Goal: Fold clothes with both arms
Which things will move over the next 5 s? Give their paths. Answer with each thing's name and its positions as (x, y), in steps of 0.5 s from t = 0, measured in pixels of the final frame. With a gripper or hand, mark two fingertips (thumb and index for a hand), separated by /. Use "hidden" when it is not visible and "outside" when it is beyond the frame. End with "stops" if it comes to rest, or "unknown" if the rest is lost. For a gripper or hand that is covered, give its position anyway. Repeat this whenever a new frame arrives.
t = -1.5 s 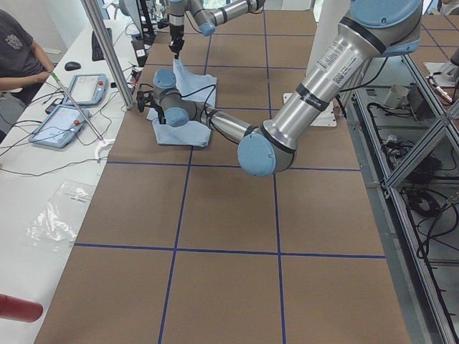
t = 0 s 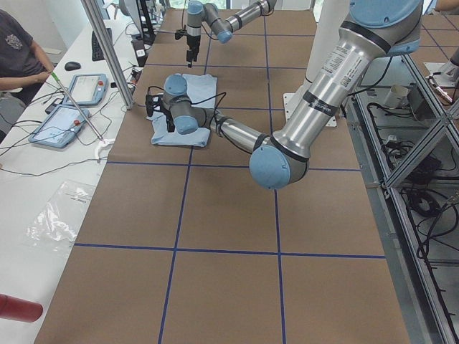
light blue shirt: (184, 110) (184, 110) (184, 110) (184, 110) (185, 110) (190, 106) (195, 103) (216, 91) (234, 87) (251, 85) (253, 85)
robot's left gripper: (169, 130)/(168, 112) (171, 128)/(169, 111) (171, 128)/(170, 111) (171, 129)/(170, 111) (171, 129)/(169, 111) (171, 130)/(170, 112) (173, 131)/(171, 113) (175, 131)/(173, 113) (182, 127)/(181, 108) (194, 125)/(193, 106) (215, 122)/(214, 105)
robot's right gripper: (190, 68)/(195, 62) (206, 77)/(210, 71) (209, 79)/(211, 75) (208, 76)/(210, 74) (210, 78)/(211, 76) (209, 75)/(209, 75) (223, 68)/(223, 68) (251, 60)/(251, 60) (284, 59)/(284, 59) (296, 68)/(295, 67) (270, 69)/(268, 65)

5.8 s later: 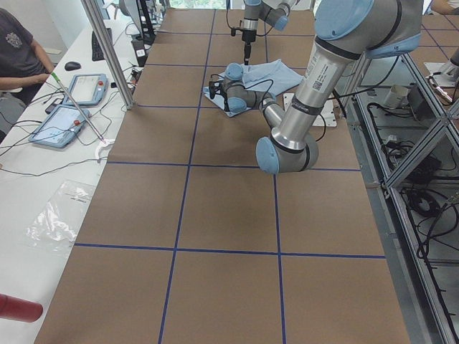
light blue shirt: (253, 85) (253, 85) (253, 85) (253, 85) (252, 86) (246, 88) (233, 94) (223, 97) (218, 97) stops
robot's left gripper: (226, 110)/(225, 98) (225, 112)/(224, 101) (225, 115)/(225, 104) (225, 111)/(225, 108) (224, 110)/(224, 110) (208, 113)/(208, 113) (185, 111)/(185, 111) (169, 106)/(170, 106) (164, 100)/(164, 100) (165, 112)/(167, 104) (175, 129)/(179, 113)
robot's right gripper: (246, 66)/(246, 62) (245, 66)/(245, 63) (245, 66)/(244, 63) (245, 66)/(245, 63) (244, 66)/(244, 62) (242, 64)/(242, 61) (239, 63)/(239, 59) (237, 62)/(238, 59) (235, 62)/(235, 59) (231, 64)/(232, 60) (232, 70)/(233, 63)

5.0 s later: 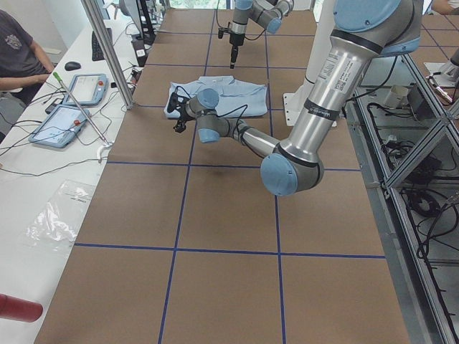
robot's left gripper: (175, 128)/(179, 112) (170, 131)/(174, 113) (164, 122)/(169, 103) (167, 116)/(172, 96) (168, 118)/(173, 97) (171, 123)/(176, 103) (179, 132)/(183, 113) (195, 140)/(198, 121) (204, 139)/(206, 121) stops
robot's right gripper: (232, 69)/(233, 63) (233, 72)/(232, 65) (230, 70)/(229, 63) (229, 70)/(228, 63) (229, 70)/(228, 63) (233, 73)/(232, 64) (243, 83)/(241, 74) (250, 87)/(248, 77) (256, 90)/(253, 79) stops

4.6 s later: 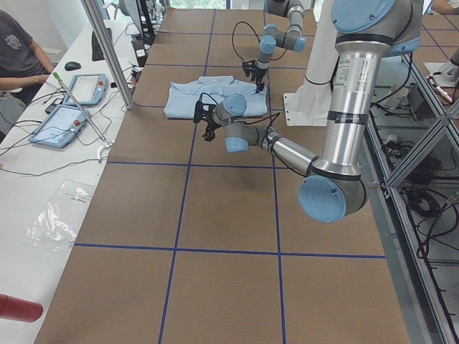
robot's left gripper: (204, 136)/(206, 118) (204, 136)/(206, 118) (203, 133)/(206, 115) (203, 130)/(206, 112) (202, 129)/(205, 111) (202, 129)/(205, 111) (203, 130)/(206, 113) (202, 127)/(205, 109) (202, 125)/(205, 108) (220, 125)/(221, 109) (245, 116)/(243, 99)
robot's right gripper: (257, 93)/(253, 82) (257, 93)/(252, 82) (251, 89)/(246, 78) (248, 85)/(244, 74) (252, 75)/(248, 64) (250, 74)/(246, 63) (240, 79)/(236, 68) (230, 82)/(226, 71) (225, 83)/(221, 73) (231, 74)/(227, 65) (237, 66)/(234, 58)

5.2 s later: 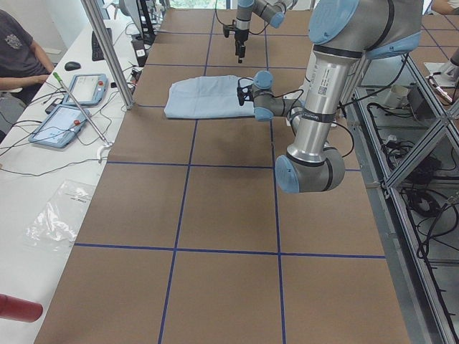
human hand on the right: (53, 71)/(55, 73) (53, 71)/(55, 73) (53, 71)/(55, 73) (53, 71)/(55, 73) (53, 71)/(55, 73) (47, 64)/(48, 65) (25, 41)/(26, 39) (4, 18)/(5, 13) (1, 13)/(1, 8) stops
robot's left gripper: (255, 112)/(253, 96) (268, 112)/(264, 98) (268, 114)/(265, 102) (266, 114)/(264, 104) (264, 113)/(262, 105) (264, 114)/(261, 106) (263, 113)/(262, 107) (262, 110)/(262, 109) (260, 108)/(260, 108) stops
robot's right gripper: (240, 64)/(237, 57) (241, 63)/(239, 56) (241, 63)/(239, 56) (241, 63)/(239, 56) (241, 63)/(239, 56) (241, 63)/(239, 56) (241, 64)/(239, 56) (242, 65)/(241, 58) (249, 77)/(253, 70) (250, 84)/(259, 77) (255, 88)/(264, 81)

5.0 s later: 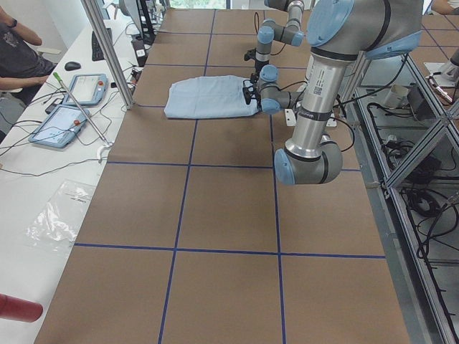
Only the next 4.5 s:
human hand on the left: (49, 75)/(48, 79) (49, 76)/(48, 80) (49, 77)/(47, 81) (46, 80)/(44, 84) (43, 84)/(41, 88) stops
human hand on the right: (1, 13)/(1, 7) (1, 14)/(1, 9) (3, 17)/(3, 12) (30, 34)/(32, 31) (57, 51)/(62, 50) (61, 53)/(66, 53) stops
robot's right gripper: (255, 88)/(264, 81) (260, 90)/(269, 83) (261, 91)/(269, 83) (261, 91)/(268, 85) (263, 90)/(266, 88) (265, 89)/(265, 89) (264, 88)/(264, 88) (262, 86)/(262, 86) stops

